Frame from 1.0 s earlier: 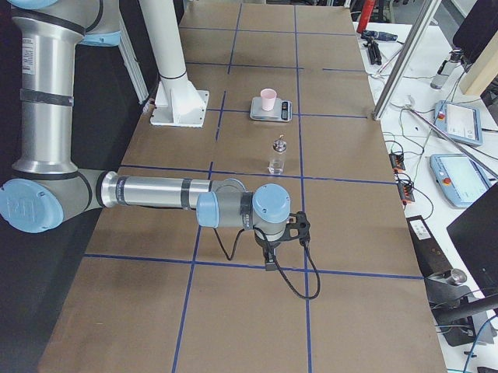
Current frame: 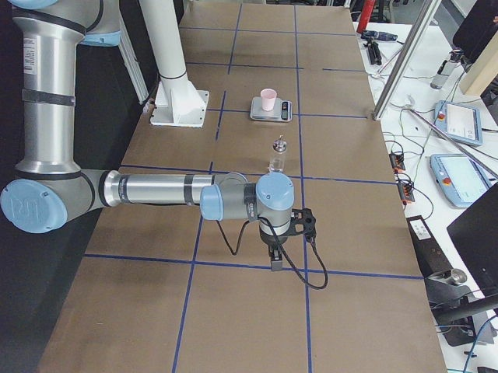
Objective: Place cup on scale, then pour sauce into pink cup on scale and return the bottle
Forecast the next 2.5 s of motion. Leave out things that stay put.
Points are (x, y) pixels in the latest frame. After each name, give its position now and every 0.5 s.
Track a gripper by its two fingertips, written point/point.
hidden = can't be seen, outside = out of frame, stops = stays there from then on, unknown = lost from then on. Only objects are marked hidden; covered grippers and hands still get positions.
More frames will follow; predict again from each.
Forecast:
robot's left gripper: outside/(277, 5) outside/(278, 3) (282, 0)/(280, 5) outside/(285, 4) outside/(286, 2) outside/(282, 2)

